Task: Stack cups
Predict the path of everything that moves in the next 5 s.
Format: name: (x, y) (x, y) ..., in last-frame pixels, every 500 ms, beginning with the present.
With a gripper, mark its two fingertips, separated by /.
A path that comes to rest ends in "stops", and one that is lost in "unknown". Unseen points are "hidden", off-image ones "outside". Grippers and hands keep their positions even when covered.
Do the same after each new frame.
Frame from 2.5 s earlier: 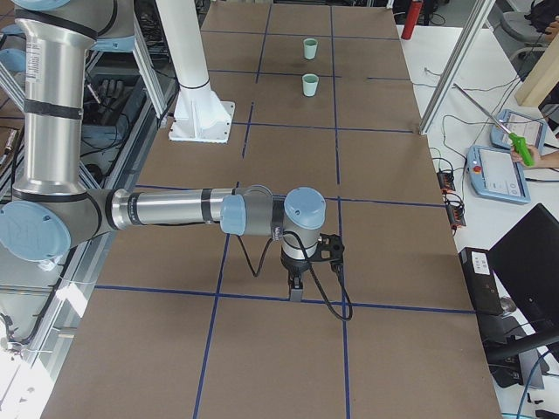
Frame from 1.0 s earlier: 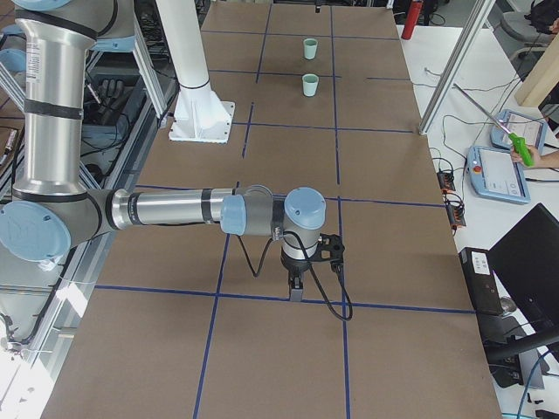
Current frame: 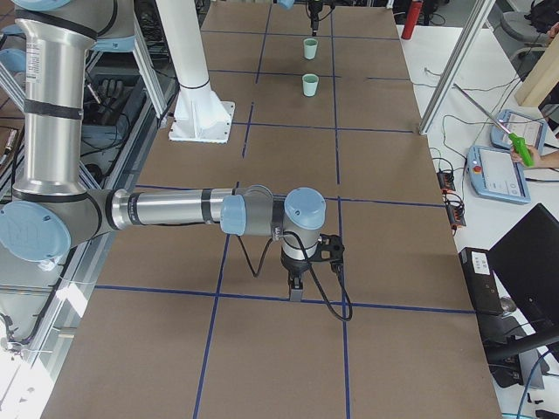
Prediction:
light green cup: (310, 49) (310, 49) (310, 47) (309, 45) (308, 43) (314, 32) (321, 19) (316, 44) (313, 62) (312, 68) (312, 73)
right gripper: (314, 36)/(314, 31) (310, 44)/(311, 39) (310, 43)/(310, 39) (309, 41)/(309, 38) (308, 39)/(308, 37) (314, 27)/(313, 25) (320, 15)/(319, 13) (315, 39)/(313, 38) (312, 57)/(310, 56) (312, 63)/(310, 62) (314, 62)/(311, 60)

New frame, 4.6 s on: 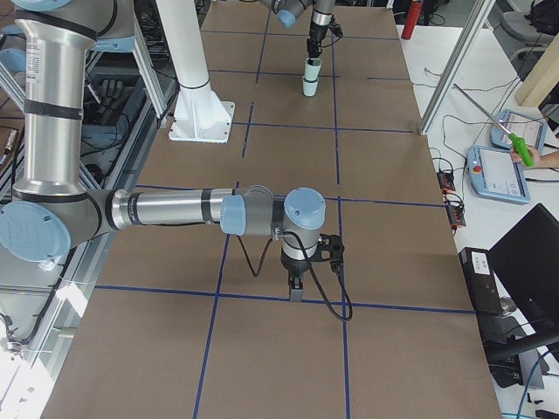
light green cup: (312, 70) (312, 74) (311, 77) stops
right gripper: (312, 65)/(310, 64) (315, 61)/(312, 58) (319, 58)/(314, 53) (322, 54)/(315, 47) outside outside outside outside outside outside outside

